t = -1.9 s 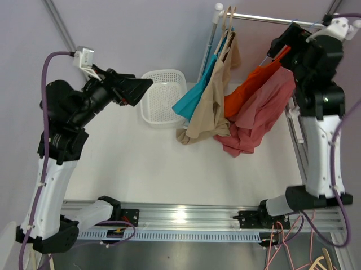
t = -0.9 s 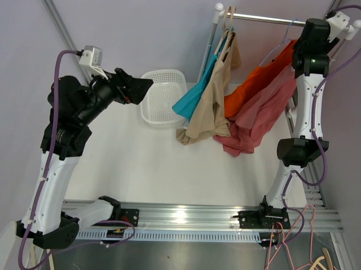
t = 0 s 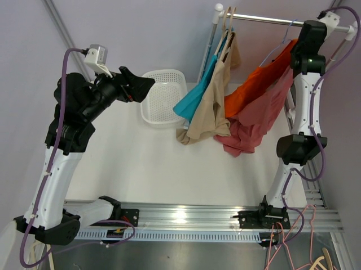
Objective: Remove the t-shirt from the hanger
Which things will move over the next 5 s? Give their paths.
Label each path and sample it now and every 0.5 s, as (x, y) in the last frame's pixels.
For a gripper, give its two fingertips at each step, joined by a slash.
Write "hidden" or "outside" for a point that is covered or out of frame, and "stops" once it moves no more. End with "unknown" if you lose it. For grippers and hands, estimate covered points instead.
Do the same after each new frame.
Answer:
pink t-shirt: (261, 113) (260, 122) (261, 132) (261, 139) (257, 142) (259, 136) (260, 131) (261, 128) (258, 131) (250, 137) (238, 150)
blue wire hanger: hidden hidden hidden hidden (291, 110) (294, 104) (295, 100) (296, 96) (302, 96) (309, 101) (306, 111)
robot's left gripper: (134, 76)/(154, 79) (151, 84)/(171, 93) (208, 158)/(219, 181) (249, 145)/(262, 170) (252, 154)/(253, 157) (255, 168)/(260, 183) (233, 148)/(247, 164) (255, 142)/(255, 142) (236, 166)/(236, 166) (232, 159)/(232, 159) (251, 120)/(251, 120)
robot's right gripper: (303, 48)/(303, 48) (307, 54)/(307, 54) (303, 100)/(303, 100) (303, 105)/(303, 105) (292, 108)/(292, 108) (301, 89)/(301, 89) (303, 88)/(303, 88) (301, 88)/(301, 88) (317, 86)/(317, 86) (304, 77)/(304, 77) (315, 104)/(315, 104)

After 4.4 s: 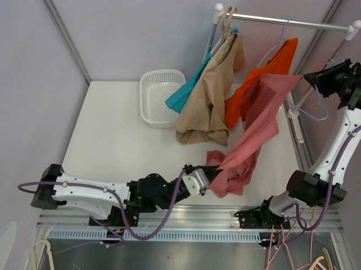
pink t-shirt: (253, 134) (241, 147) (214, 150) (119, 118) (75, 86) (146, 56) (166, 77) (166, 101) stops
blue wire hanger: (310, 99) (307, 109) (305, 104) (307, 72) (305, 50) (294, 48) (292, 49) (302, 57) (311, 63) (310, 61) (307, 60)
robot's left gripper: (227, 164)/(227, 164) (255, 119)/(255, 119) (245, 106)/(245, 106) (61, 16)/(61, 16) outside outside (154, 41)/(154, 41) (164, 85)/(164, 85) (157, 88)/(171, 78) (149, 75)/(164, 66) (152, 70)/(169, 62)
robot's right gripper: (306, 76)/(306, 76) (307, 104)/(307, 104) (323, 81)/(323, 81) (321, 42)/(321, 42) (318, 32)/(318, 32) (308, 32)/(308, 32) (296, 43)/(296, 43) (306, 53)/(306, 53) (314, 54)/(314, 54) (311, 53)/(311, 53) (306, 53)/(311, 56)

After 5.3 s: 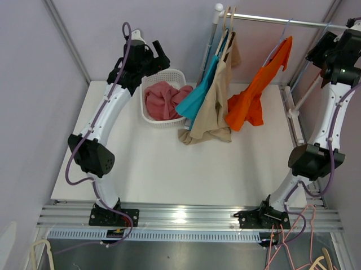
orange t-shirt: (256, 91) (254, 91) (254, 91) (254, 92) (254, 93) (257, 86) (249, 112) (250, 105) (250, 123) (252, 123) (253, 127)
second blue wire hanger: (278, 49) (278, 49) (278, 49) (276, 49) hidden (280, 48) (269, 80) (272, 78) (277, 85) (281, 90) (281, 87)
robot's left gripper: (151, 68)/(169, 61) (152, 64)/(172, 58) (156, 69)/(177, 65) (157, 71)/(177, 69) (156, 72)/(176, 70) (167, 75)/(189, 77) (213, 126)/(230, 146) (231, 139)/(245, 153) (235, 177)/(235, 177) (227, 179)/(227, 179) (229, 188)/(229, 188)
robot's right gripper: (309, 53)/(320, 58) (292, 39)/(313, 48) (267, 40)/(285, 49) (270, 43)/(280, 46) (280, 41)/(280, 41) (282, 34)/(282, 34) (273, 68)/(273, 68) (275, 71)/(275, 71) (284, 72)/(284, 72) (278, 80)/(278, 80) (289, 72)/(289, 72)

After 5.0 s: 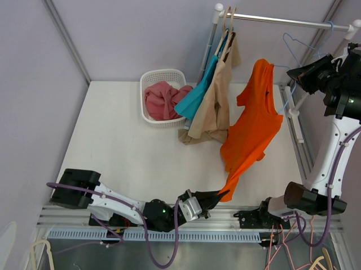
orange t-shirt: (253, 127) (255, 127) (257, 124) (257, 109) (253, 101) (251, 112) (243, 123) (239, 139) (234, 148) (211, 133) (180, 91)
blue wire hanger: (312, 62) (312, 63) (311, 63) (310, 63) (307, 63) (305, 63) (306, 63) (309, 63) stops
second blue wire hanger: (281, 87) (283, 85) (284, 87) (287, 78) (283, 73) (277, 75) (275, 94) (271, 118) (272, 148) (279, 100) (278, 78)
robot's left gripper: (229, 190)/(229, 190) (233, 203)/(233, 203) (241, 144)/(259, 167) (250, 154)/(268, 176) (246, 140)/(261, 149) (262, 157)/(262, 157) (262, 178)/(262, 178) (235, 131)/(235, 131) (238, 124)/(238, 124) (209, 98)/(209, 98) (145, 1)/(145, 1)
robot's right gripper: (290, 72)/(290, 72) (289, 67)/(289, 67) (290, 76)/(290, 76) (292, 68)/(292, 68) (289, 63)/(289, 63) (272, 62)/(272, 62) (257, 72)/(257, 72) (272, 94)/(272, 94) (285, 124)/(285, 124) (290, 76)/(290, 76) (295, 41)/(295, 41)

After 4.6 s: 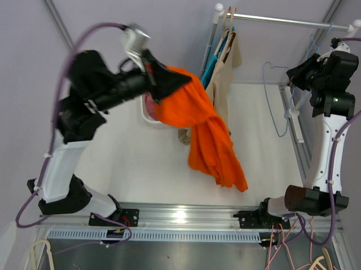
orange t-shirt: (200, 125) (177, 86) (160, 63) (167, 97) (169, 105) stops
second blue wire hanger: (278, 94) (278, 76) (277, 61) (279, 62) (290, 61) (293, 61) (291, 61) (294, 59) stops
robot's left gripper: (192, 78)/(192, 78) outside outside (163, 65)/(163, 65) (176, 92)/(176, 92) (162, 90)/(176, 79) (159, 67)/(177, 60) (180, 72)/(198, 73) (178, 71)/(197, 72) (182, 70)/(201, 72) (185, 67)/(204, 71)
robot's right gripper: (289, 72)/(289, 72) (294, 40)/(294, 40) (285, 44)/(285, 44) (284, 46)/(284, 46) (288, 55)/(288, 55) (295, 57)/(307, 63) (259, 42)/(273, 46) (231, 48)/(243, 51) (213, 54)/(226, 54) (220, 45)/(234, 46) (219, 35)/(234, 36)

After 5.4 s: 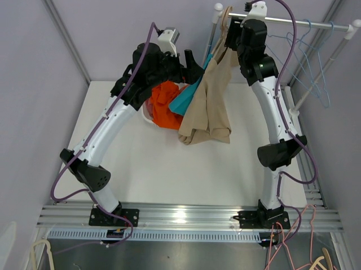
beige t-shirt: (210, 98) (210, 98) (210, 98) (210, 99) (211, 99) (214, 102) (224, 100) (235, 98) (244, 97) (251, 91) (246, 90)
wooden hanger: (225, 38) (225, 38) (225, 38) (225, 38) (225, 38) (228, 39) (244, 40) (265, 40) (272, 42) stops
robot's left gripper: (185, 67)/(204, 71) (186, 68)/(205, 72) (199, 72)/(217, 78) (167, 70)/(185, 71) (157, 67)/(173, 65) (158, 68)/(174, 67) (158, 68)/(174, 67) (159, 68)/(175, 67) (161, 69)/(177, 68) (165, 67)/(181, 66) (171, 60)/(187, 59)
robot's right gripper: (231, 34)/(244, 35) (228, 51)/(242, 52) (225, 49)/(241, 49) (210, 53)/(224, 54) (208, 64)/(221, 65) (214, 65)/(228, 67) (230, 67)/(231, 67) (258, 67)/(259, 67) (261, 55)/(276, 58) (265, 42)/(277, 45) (270, 41)/(270, 41)

